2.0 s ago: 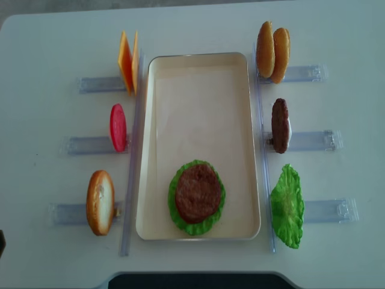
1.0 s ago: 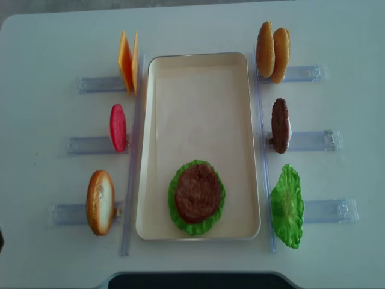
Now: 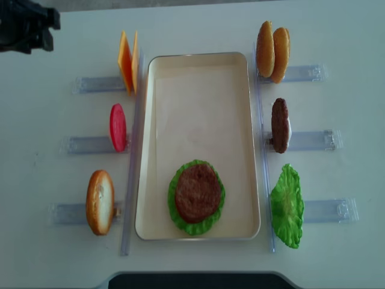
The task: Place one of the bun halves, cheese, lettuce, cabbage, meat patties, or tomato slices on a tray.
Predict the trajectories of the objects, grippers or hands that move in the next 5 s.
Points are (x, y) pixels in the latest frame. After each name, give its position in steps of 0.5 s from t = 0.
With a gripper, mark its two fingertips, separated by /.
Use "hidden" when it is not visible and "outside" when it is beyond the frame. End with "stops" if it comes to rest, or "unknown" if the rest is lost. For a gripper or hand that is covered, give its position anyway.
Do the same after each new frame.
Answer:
orange cheese slice: (135, 63) (135, 63) (135, 63) (135, 63) (135, 63) (135, 63) (135, 63) (137, 57) (141, 44) (139, 32) (112, 75)
black robot gripper: (29, 53)/(51, 50) (75, 43)/(95, 42) (108, 40)/(128, 39) (121, 46)/(139, 44) (127, 51)/(144, 50) (129, 57)/(146, 56) (129, 61)/(146, 60) (131, 57)/(145, 56) (135, 41)/(144, 41) (132, 27)/(138, 28) (102, 69)/(108, 68)

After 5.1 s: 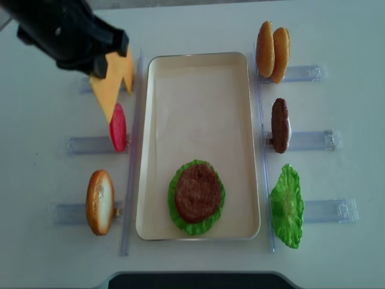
orange cheese slice: (108, 82) (84, 143) (161, 151) (194, 161) (198, 175) (195, 190) (197, 186) (199, 187) (196, 187) (195, 190) (193, 193)
black robot gripper: (97, 76)/(103, 76) (75, 151)/(80, 148) (151, 158)/(156, 154) (183, 169)/(188, 165) (188, 181)/(193, 177) (185, 194)/(189, 191) (187, 191)/(192, 188) (189, 192)/(195, 188) (187, 194)/(196, 187) (175, 176)/(186, 169) (154, 150)/(167, 142)

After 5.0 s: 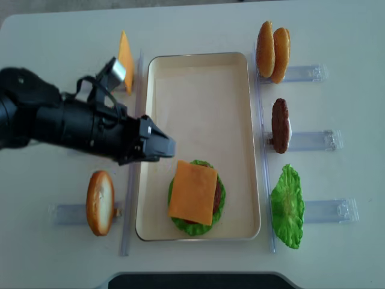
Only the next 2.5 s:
black robot gripper: (162, 156)/(174, 148) (62, 77)/(87, 74) (0, 78)/(10, 72) outside outside outside

